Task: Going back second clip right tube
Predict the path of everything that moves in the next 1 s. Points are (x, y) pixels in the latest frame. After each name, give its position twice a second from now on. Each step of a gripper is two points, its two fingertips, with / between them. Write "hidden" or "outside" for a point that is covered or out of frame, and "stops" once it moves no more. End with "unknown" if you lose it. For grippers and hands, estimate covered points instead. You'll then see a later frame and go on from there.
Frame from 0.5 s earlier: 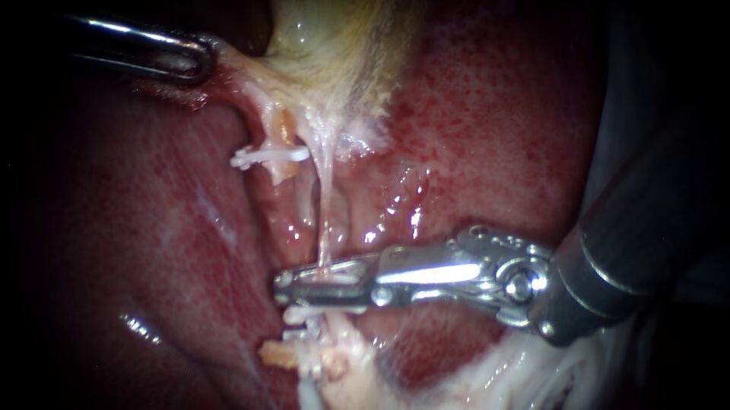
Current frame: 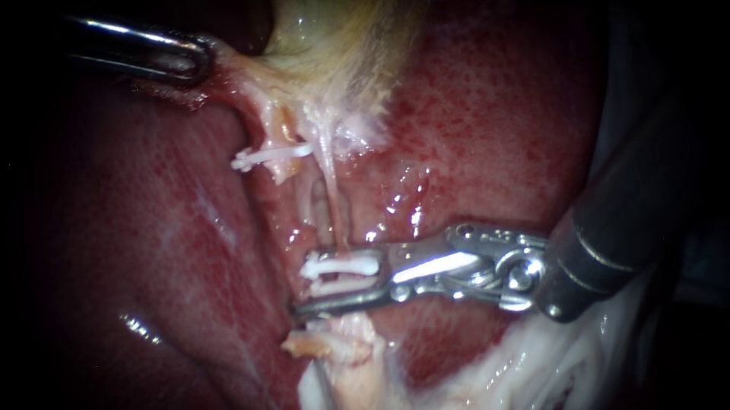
right gripper: (309, 259)/(294, 311) (378, 225)/(376, 290) (461, 180)/(462, 251)

